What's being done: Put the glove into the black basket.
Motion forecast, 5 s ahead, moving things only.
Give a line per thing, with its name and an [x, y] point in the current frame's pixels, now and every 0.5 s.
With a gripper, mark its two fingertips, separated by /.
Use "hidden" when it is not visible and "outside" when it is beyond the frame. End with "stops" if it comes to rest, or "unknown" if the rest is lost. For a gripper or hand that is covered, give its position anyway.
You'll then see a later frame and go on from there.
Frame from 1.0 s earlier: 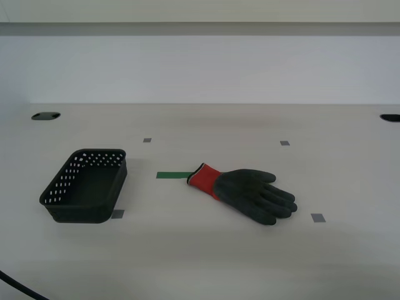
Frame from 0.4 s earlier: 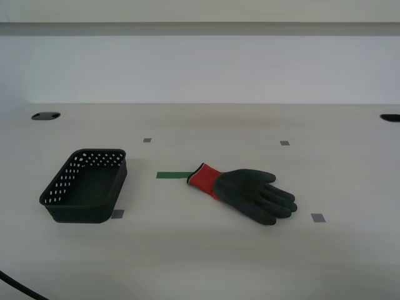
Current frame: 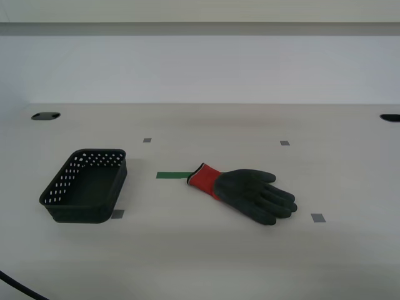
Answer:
dark work glove with red cuff: [244, 193] [244, 193] [244, 193] [244, 193] [244, 193] [244, 193] [244, 193] [232, 187] [223, 186] stops
robot's left gripper: outside outside outside [153, 20]/[153, 20] [221, 98]/[221, 98] [247, 151]/[247, 151] [268, 190]/[268, 190] [243, 181]/[258, 197] [232, 178]/[244, 192] [226, 188]/[239, 200] [233, 193]/[233, 193]

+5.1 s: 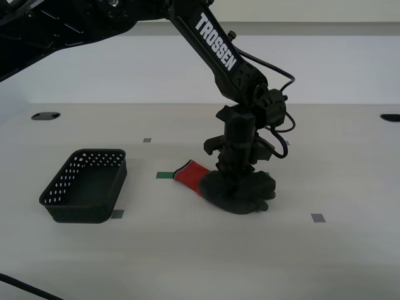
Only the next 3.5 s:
dark work glove with red cuff: [226, 187] [250, 139] [244, 97] [207, 69] [119, 96] [96, 144] [86, 163] [82, 166]
robot's left gripper: [231, 192]/[231, 193] [247, 127]/[247, 127] [246, 84]/[246, 84] [216, 52]/[216, 52] [82, 86]/[82, 86] [89, 141]/[89, 141] [68, 142]/[83, 146] [61, 68]/[74, 70]

